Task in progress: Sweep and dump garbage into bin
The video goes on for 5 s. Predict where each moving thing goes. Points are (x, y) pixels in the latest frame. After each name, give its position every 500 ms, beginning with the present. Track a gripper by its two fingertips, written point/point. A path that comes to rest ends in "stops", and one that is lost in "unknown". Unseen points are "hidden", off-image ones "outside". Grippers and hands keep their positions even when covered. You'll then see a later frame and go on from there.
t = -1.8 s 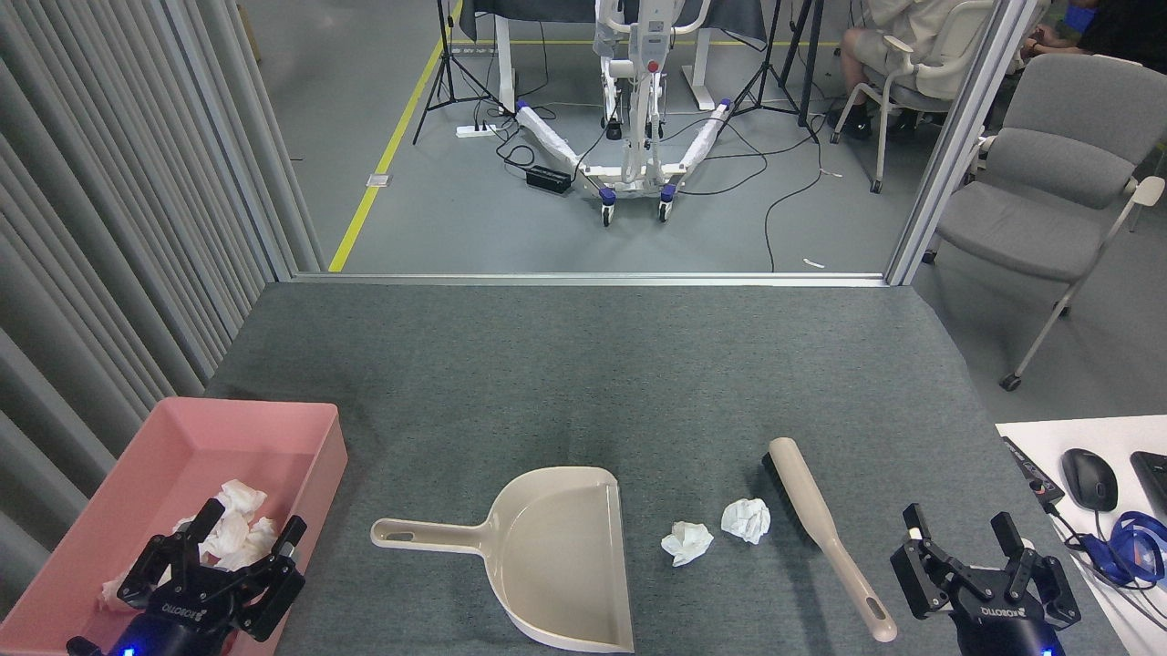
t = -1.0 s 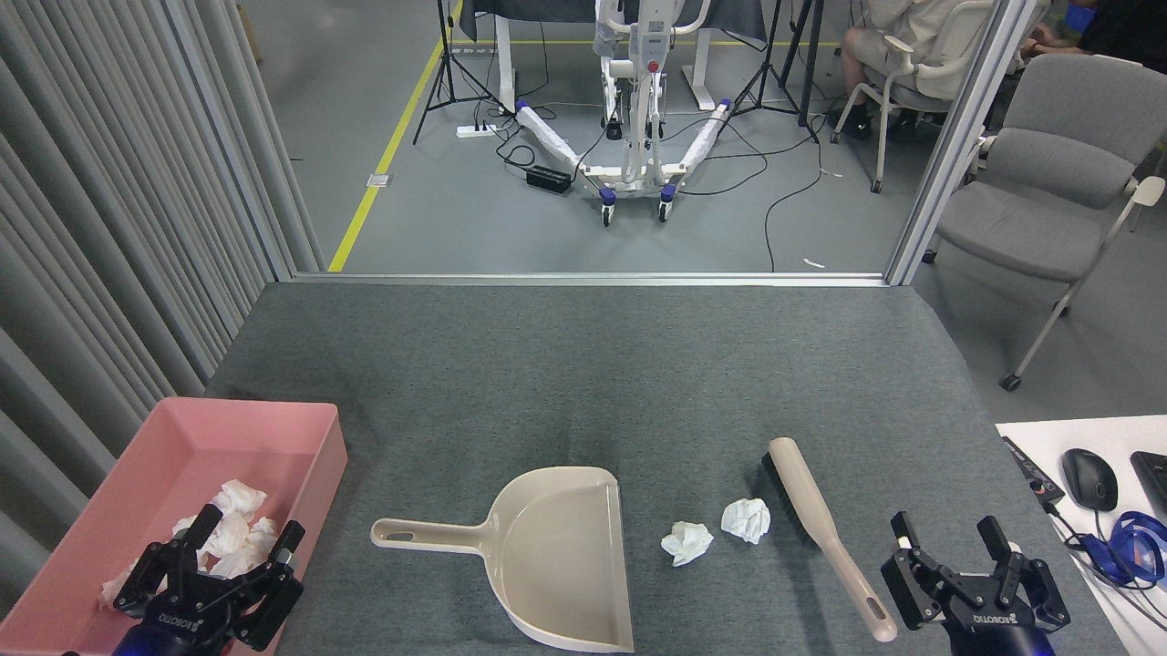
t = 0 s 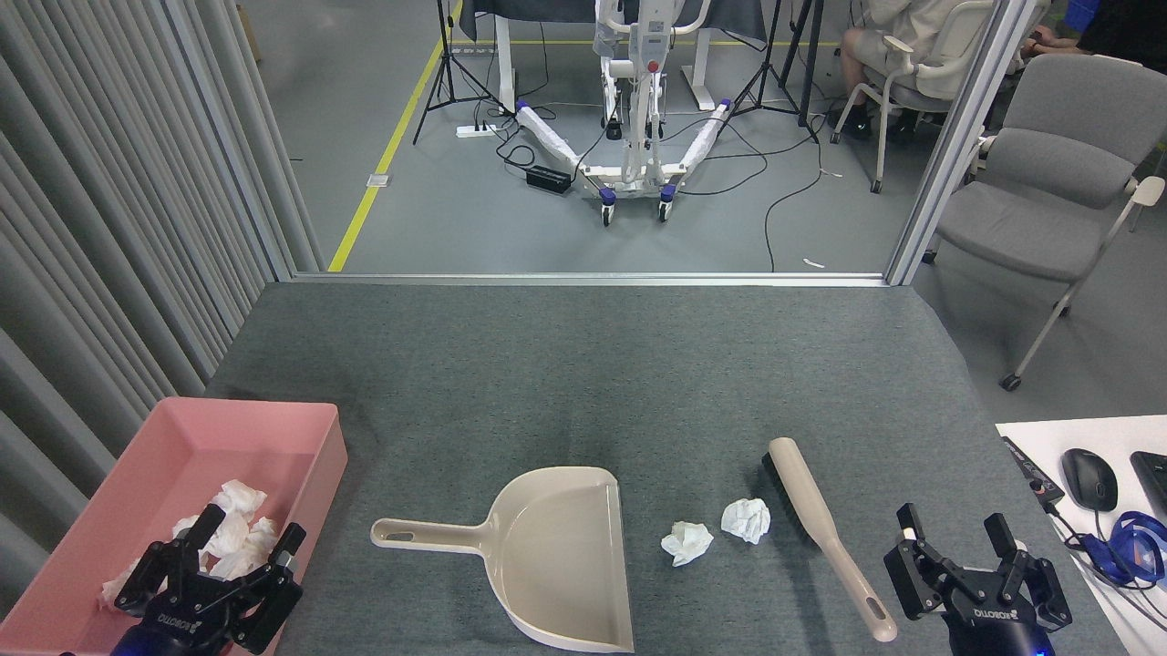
robot's left gripper: (226, 512)/(298, 528) (226, 505)/(297, 521) (234, 497)/(296, 508) (361, 529)/(399, 533) (412, 558)/(443, 548) (404, 562)/(432, 537) (425, 560)/(449, 529) (428, 542)/(449, 512) (414, 534)/(431, 507) (408, 536)/(423, 512) (408, 531)/(418, 514)
robot's right gripper: (988, 510)/(907, 503) (979, 509)/(899, 501) (975, 509)/(896, 501) (955, 538)/(876, 532) (914, 570)/(838, 563) (879, 593)/(805, 589) (882, 602)/(807, 595) (890, 598)/(816, 591) (876, 579)/(836, 575) (849, 582)/(849, 582) (840, 581)/(840, 581)

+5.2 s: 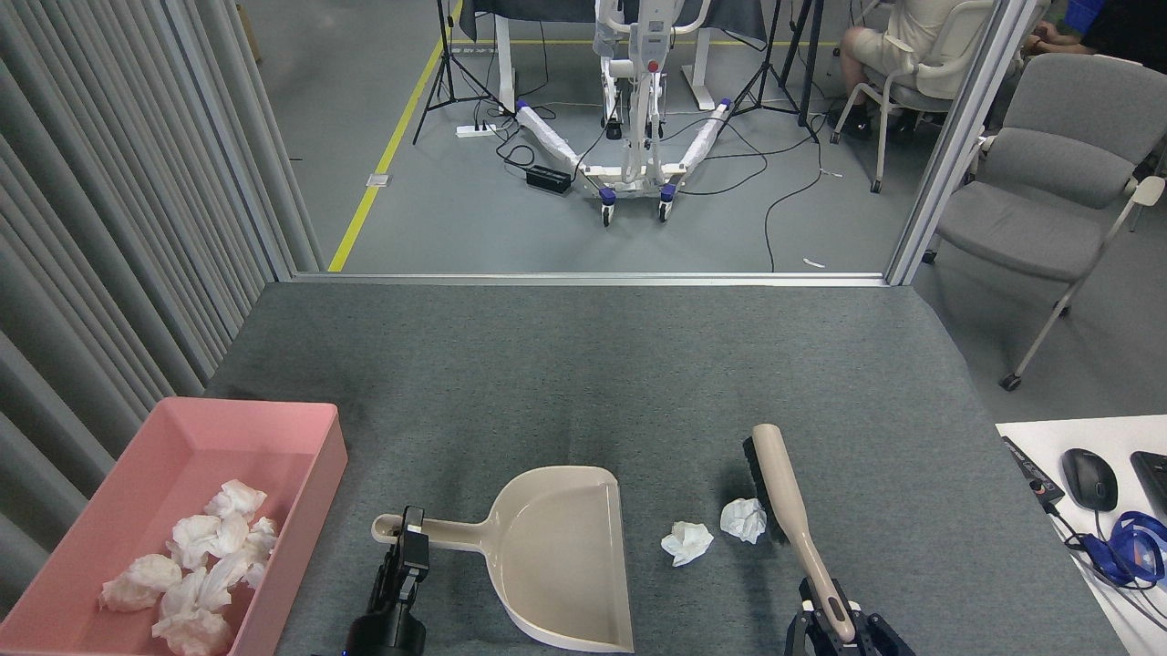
beige dustpan: (540, 552) (538, 554) (538, 554) (538, 554) (537, 553) (518, 531) (468, 511) (408, 486) (321, 468) (201, 464) (75, 482)
beige hand brush: (791, 519) (716, 551) (585, 553) (571, 509) (723, 489) (757, 489) stops
crumpled white paper ball: (686, 541) (665, 551) (520, 587) (531, 598) (530, 596) (523, 577) (496, 563) (431, 543) (340, 530) (216, 525) (85, 539)
crumpled white paper ball: (744, 519) (692, 545) (556, 568) (556, 561) (556, 554) (542, 531) (504, 514) (447, 490) (365, 474) (246, 469) (116, 484)
robot's left gripper: (409, 526)/(415, 517) (413, 524)/(416, 520) (413, 524)/(416, 521) (414, 526)/(417, 522) (415, 523)/(417, 520) (392, 494)/(392, 494) (326, 503)/(326, 501) (250, 493)/(249, 491) (167, 473)/(167, 472) outside outside
robot's right gripper: (814, 580)/(814, 580) (743, 617)/(743, 617) (609, 623)/(609, 623) (602, 573)/(602, 573) (755, 552)/(755, 552) (781, 546)/(781, 546) (782, 536)/(782, 536) (813, 546)/(757, 542) (825, 553)/(758, 548) (826, 559)/(758, 554) (840, 535)/(769, 530)

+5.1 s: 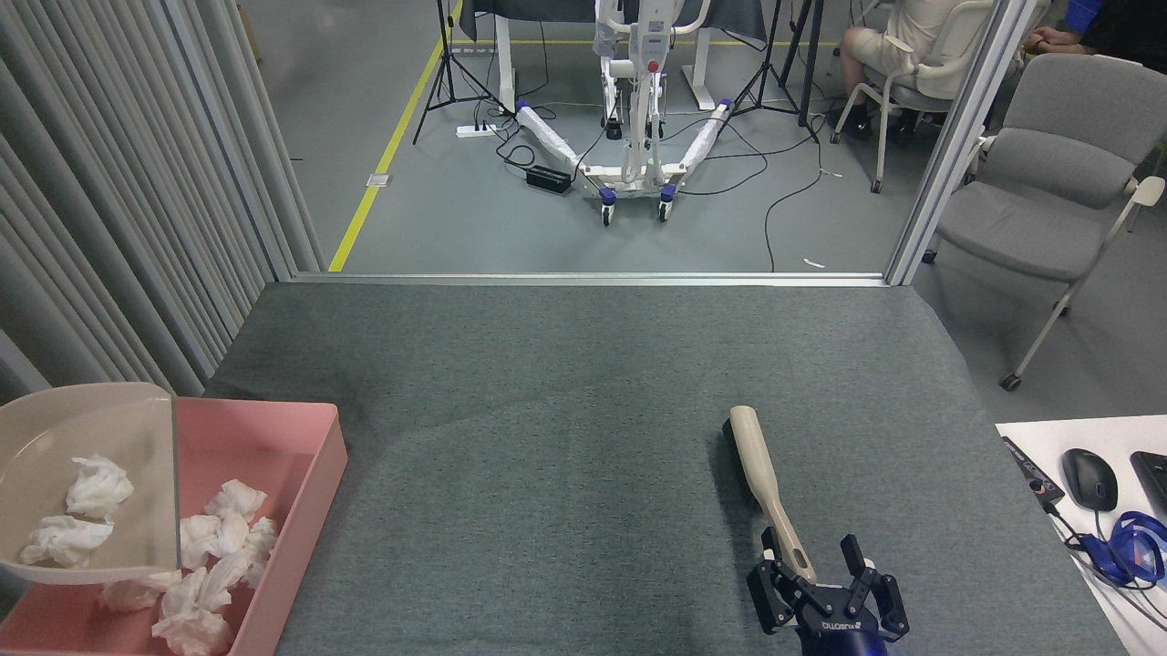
beige dustpan: (58, 485) (33, 485) (109, 409) (429, 457) (489, 493) (515, 519) (511, 524) (512, 532) (514, 544) stops
crumpled white paper ball: (67, 541) (191, 585) (192, 596) stops
crumpled white paper ball: (98, 487) (184, 537) (166, 556) stops
robot's left gripper: outside outside outside (293, 421)/(293, 421) (354, 459)/(354, 459) (383, 489)/(383, 489) (377, 504)/(378, 502) (377, 528)/(380, 498) (378, 545)/(381, 505) (371, 589)/(387, 553) (352, 548)/(412, 542)
robot's right gripper: (843, 531)/(772, 525) (871, 508)/(796, 500) (906, 489)/(828, 481) (927, 491)/(844, 486) (932, 487)/(847, 485) (936, 482)/(850, 481) (948, 493)/(860, 489) (945, 509)/(858, 504) (944, 514)/(857, 508) (937, 529)/(850, 523) (922, 521)/(836, 520)

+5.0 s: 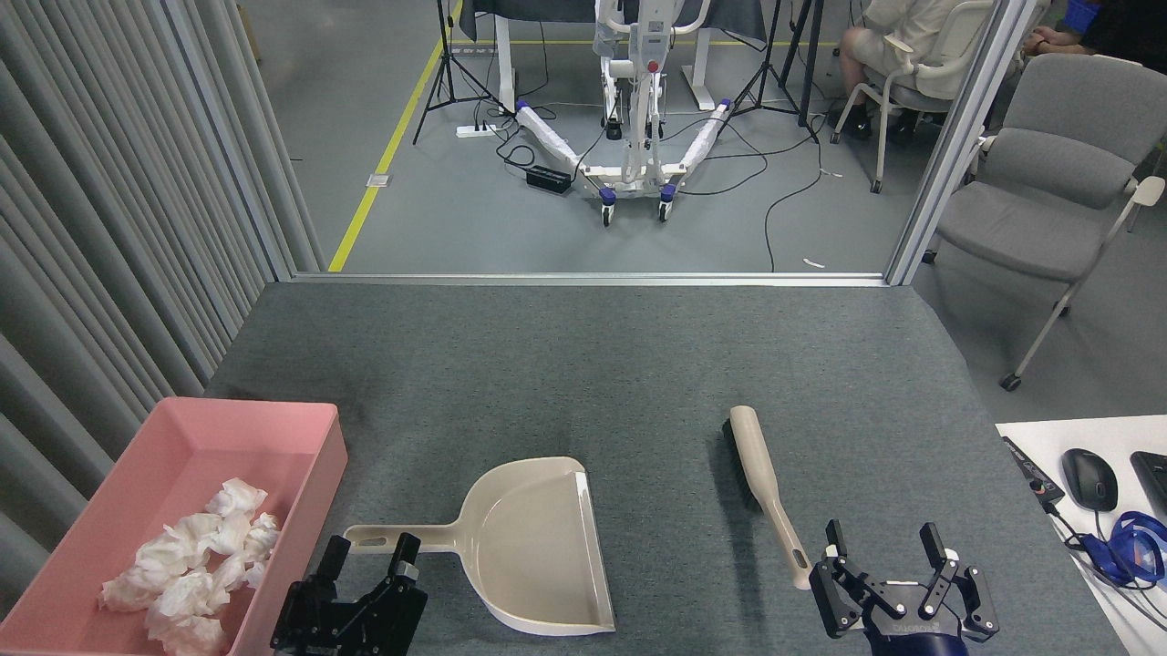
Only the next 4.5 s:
robot's left gripper: (345, 542)/(407, 538) (240, 499)/(310, 499) (201, 396)/(276, 409) (242, 368)/(309, 389) (236, 372)/(303, 390) (166, 381)/(233, 379) (159, 376)/(227, 374) (166, 381)/(234, 384) (224, 475)/(283, 493) (222, 490)/(287, 512)

